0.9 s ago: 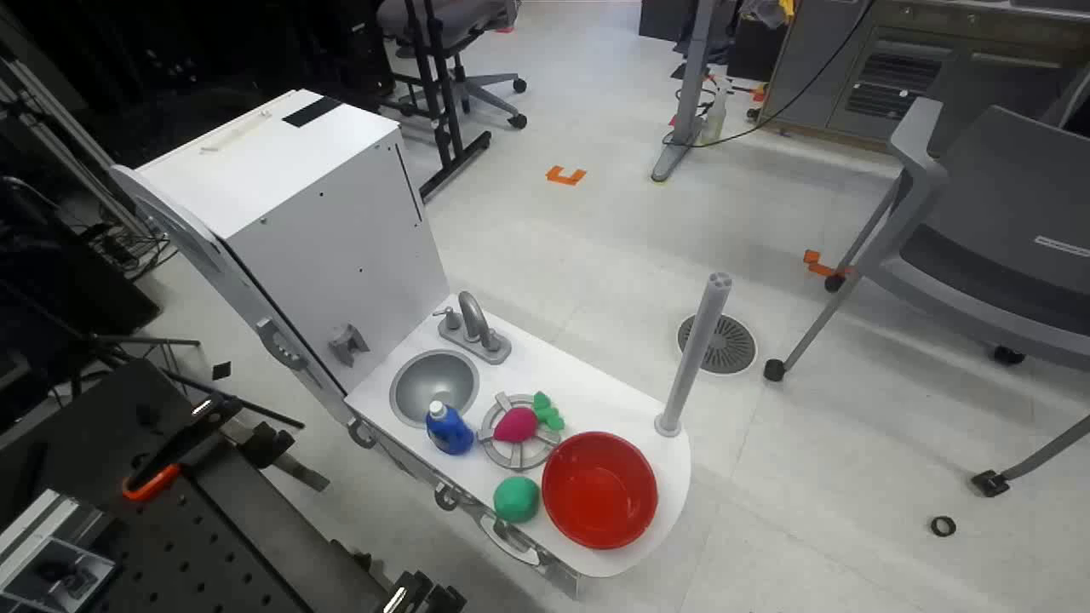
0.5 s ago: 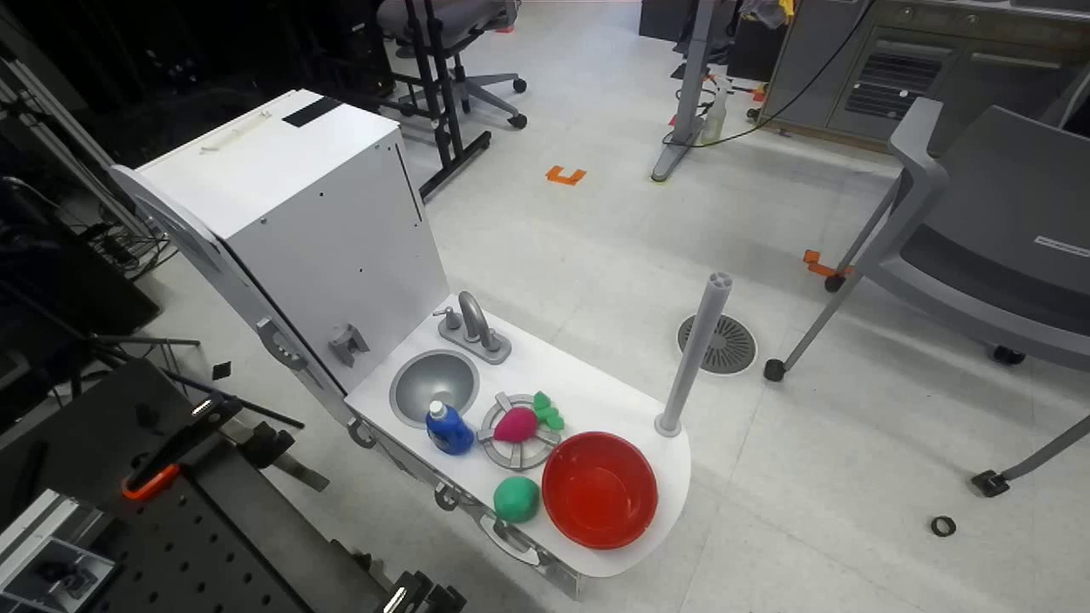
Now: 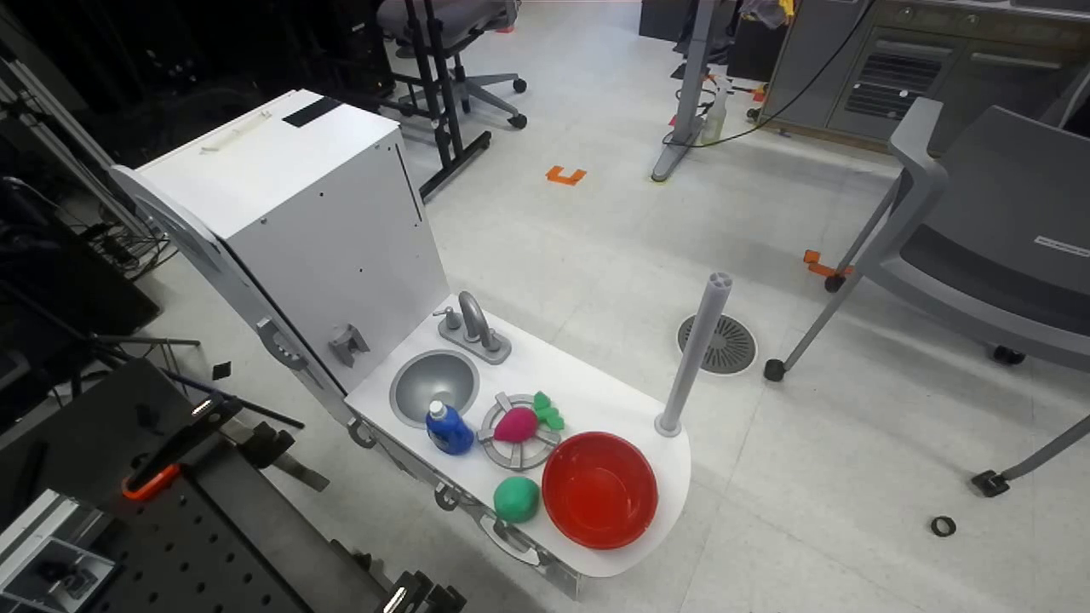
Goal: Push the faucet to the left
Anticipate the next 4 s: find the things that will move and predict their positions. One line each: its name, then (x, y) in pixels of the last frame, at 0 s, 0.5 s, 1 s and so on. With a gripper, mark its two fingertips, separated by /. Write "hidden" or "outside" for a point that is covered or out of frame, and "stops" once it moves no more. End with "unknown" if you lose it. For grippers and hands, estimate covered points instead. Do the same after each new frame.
gray toy faucet spout: (475, 318) (475, 318) (475, 318) (475, 318) (475, 318) (475, 318) (472, 318) (461, 316) (453, 312)
gripper: outside outside (336, 246)/(257, 210) (431, 329)/(381, 287) (487, 368)/(444, 341) (503, 341)/(461, 327) (490, 335)/(447, 331) (458, 338)/(412, 337) (421, 324)/(372, 321)

